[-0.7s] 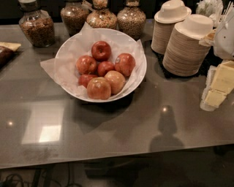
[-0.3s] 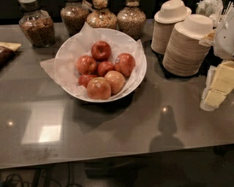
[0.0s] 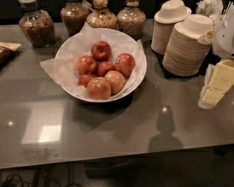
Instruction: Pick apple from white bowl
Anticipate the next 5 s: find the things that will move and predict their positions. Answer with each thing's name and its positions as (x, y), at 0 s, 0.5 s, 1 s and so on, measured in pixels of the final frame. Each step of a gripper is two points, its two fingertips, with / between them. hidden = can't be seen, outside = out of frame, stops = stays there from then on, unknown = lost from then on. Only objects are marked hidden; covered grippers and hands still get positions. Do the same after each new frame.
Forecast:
robot gripper with yellow fingers: (199, 41)/(203, 106) (184, 27)/(188, 95) (174, 24)/(180, 91) (164, 26)/(170, 90) (148, 29)/(156, 87) (136, 32)/(147, 86) (129, 37)/(139, 82) (125, 41)/(134, 79) (127, 40)/(136, 79) (125, 41)/(133, 77) (122, 43)/(129, 73)

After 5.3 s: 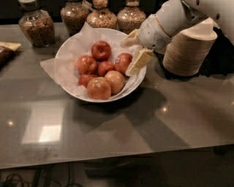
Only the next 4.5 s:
red apple with sticker: (125, 65) (125, 65) (125, 65) (125, 65) (125, 65) (125, 65) (124, 65) (122, 59) (117, 50) (116, 54)
robot gripper with yellow fingers: (121, 45)/(128, 74) (120, 48)/(127, 75) (120, 51)/(126, 76) (119, 54)/(126, 76) (119, 57)/(126, 77) (119, 58)/(125, 77) (119, 58)/(125, 77) (117, 50)/(123, 71) (113, 39)/(119, 64) (111, 41)/(117, 69)

